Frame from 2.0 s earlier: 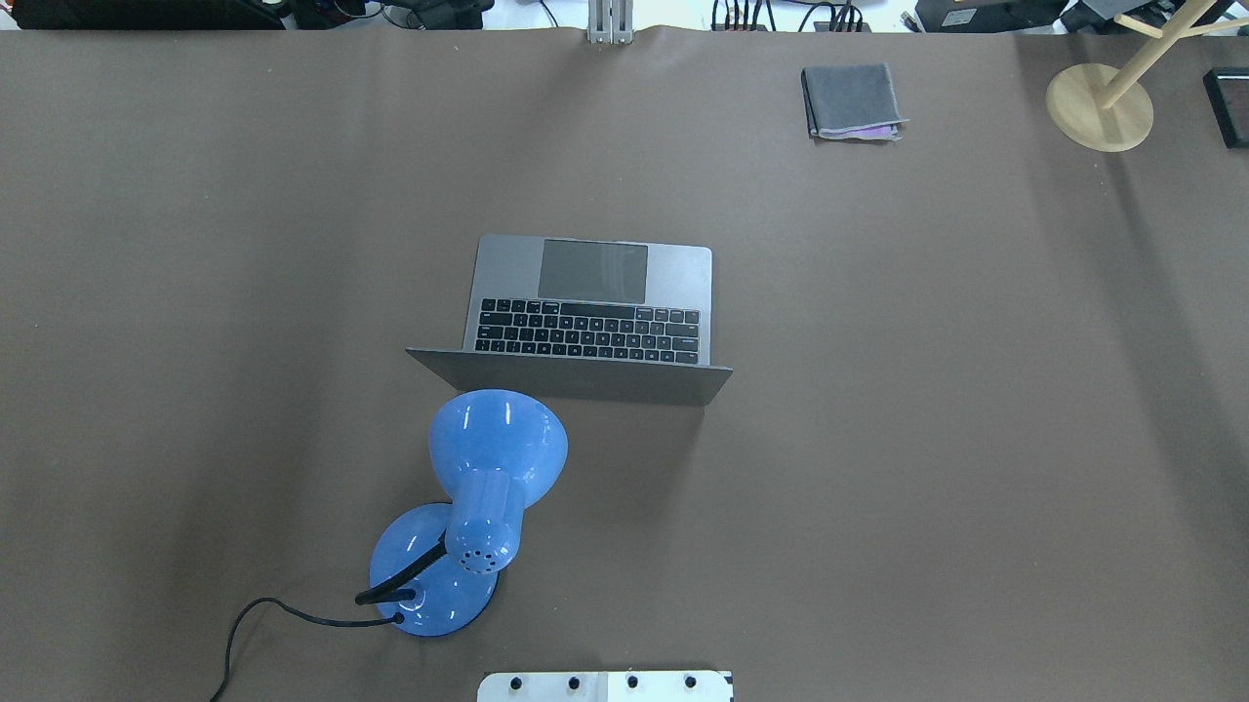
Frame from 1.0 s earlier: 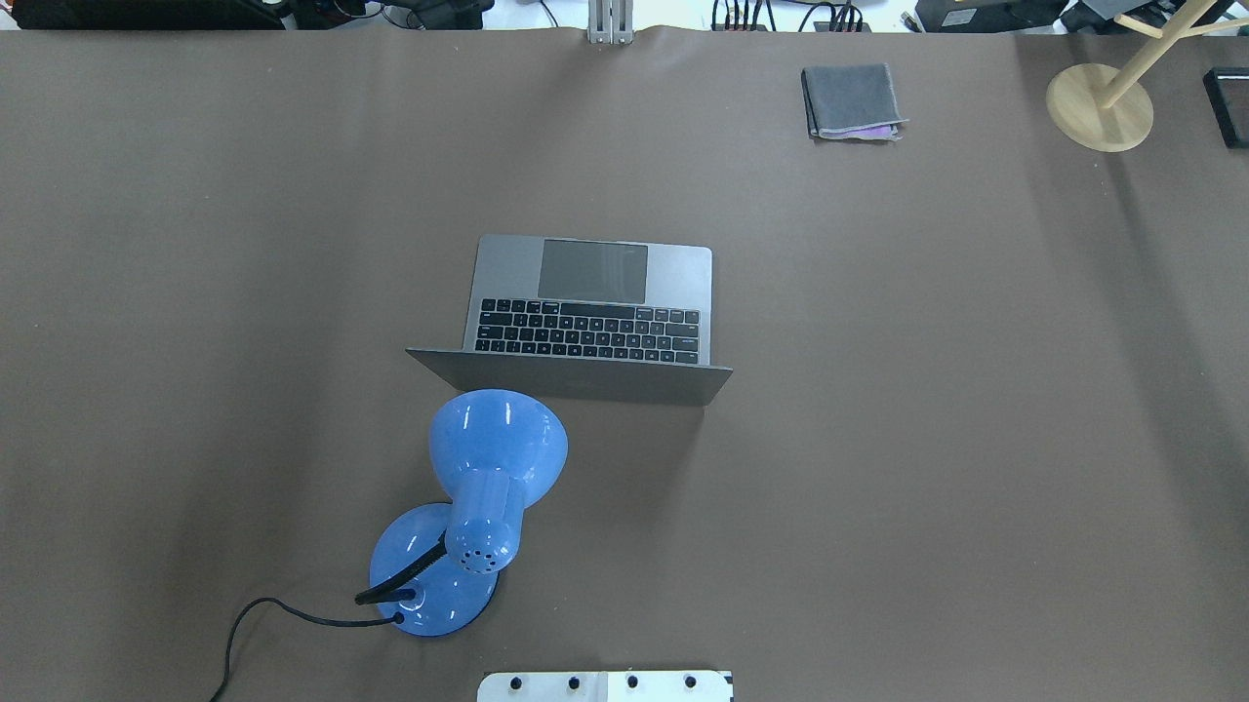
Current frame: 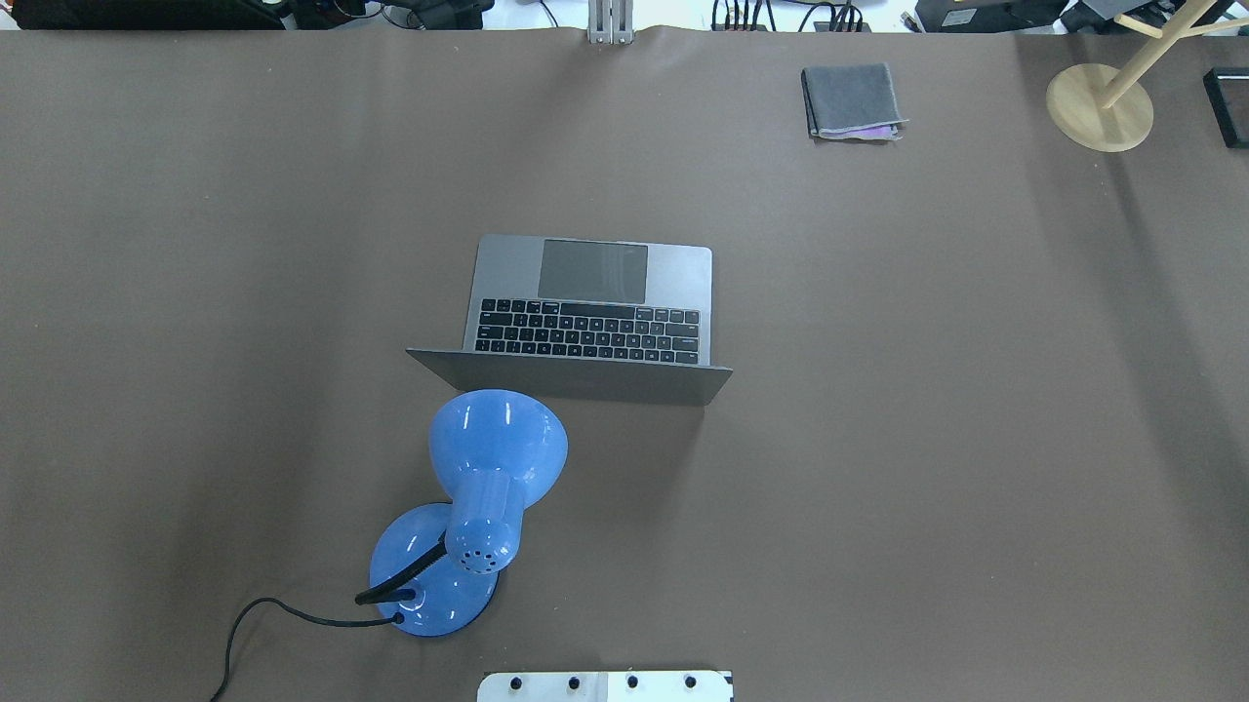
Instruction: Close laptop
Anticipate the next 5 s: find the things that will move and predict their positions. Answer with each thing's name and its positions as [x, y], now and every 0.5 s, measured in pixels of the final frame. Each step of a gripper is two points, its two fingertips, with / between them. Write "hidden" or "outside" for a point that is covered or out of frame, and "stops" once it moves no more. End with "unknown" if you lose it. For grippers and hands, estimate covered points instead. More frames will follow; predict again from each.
robot's left gripper: outside outside outside outside/[24, 165] [144, 242]/[212, 226] [256, 305]/[268, 302] [326, 360]/[326, 360] [393, 407]/[393, 407] [424, 421]/[424, 421] [446, 430]/[446, 430] [472, 424]/[472, 424]
robot's right gripper: outside outside outside [1151, 178]/[1224, 178] [968, 243]/[1040, 252] [879, 382]/[893, 383] [835, 473]/[835, 473] [779, 517]/[779, 517] [712, 503]/[712, 503] [661, 437]/[661, 437] [645, 402]/[645, 402]

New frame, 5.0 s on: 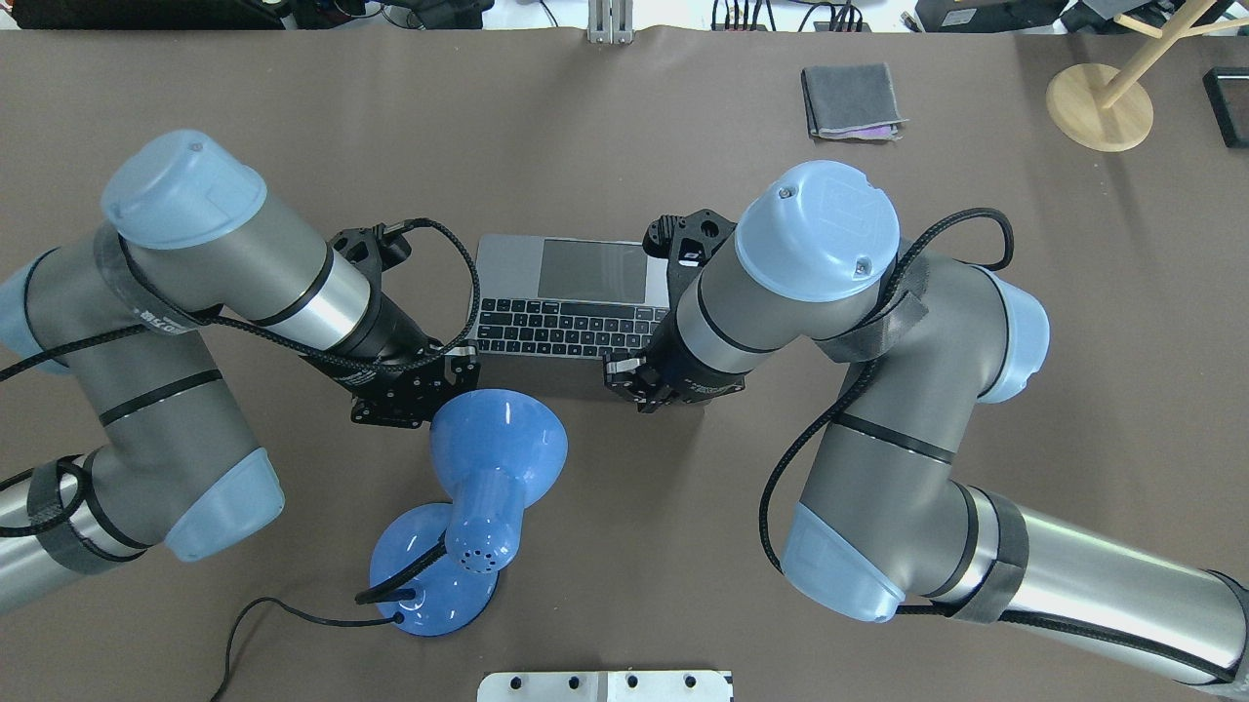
robot's left gripper: [472, 424]/[472, 424] [495, 385]/[495, 385] [504, 339]/[504, 339] [522, 300]/[522, 300] [527, 277]/[527, 277] [535, 263]/[535, 263] [528, 260]/[528, 260] [527, 265]/[527, 265] [531, 269]/[531, 269] [533, 280]/[533, 280] [534, 260]/[535, 260]
robot's right gripper: [645, 402]/[645, 402] [650, 365]/[650, 365] [643, 339]/[643, 339] [637, 297]/[637, 297] [638, 272]/[638, 272] [638, 262]/[638, 262] [637, 261]/[637, 261] [638, 262]/[638, 262] [633, 258]/[633, 258] [629, 243]/[629, 243] [648, 205]/[648, 205]

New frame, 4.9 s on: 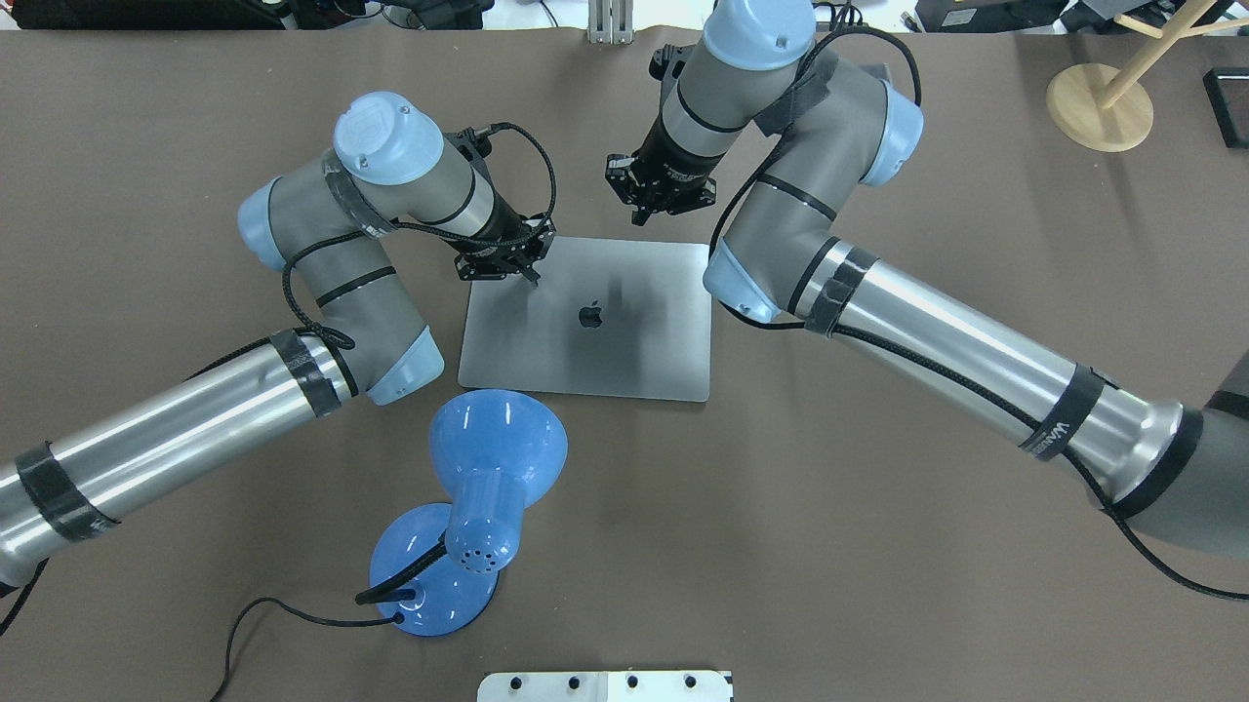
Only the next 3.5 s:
robot's left gripper: [533, 272]/[533, 272] [525, 230]/[543, 221] [341, 174]/[405, 148] [118, 165]/[192, 156] outside outside outside outside
robot's right gripper: [639, 221]/[639, 221] [689, 163]/[690, 163] [840, 135]/[882, 146] [1023, 168]/[1097, 160] outside outside outside outside

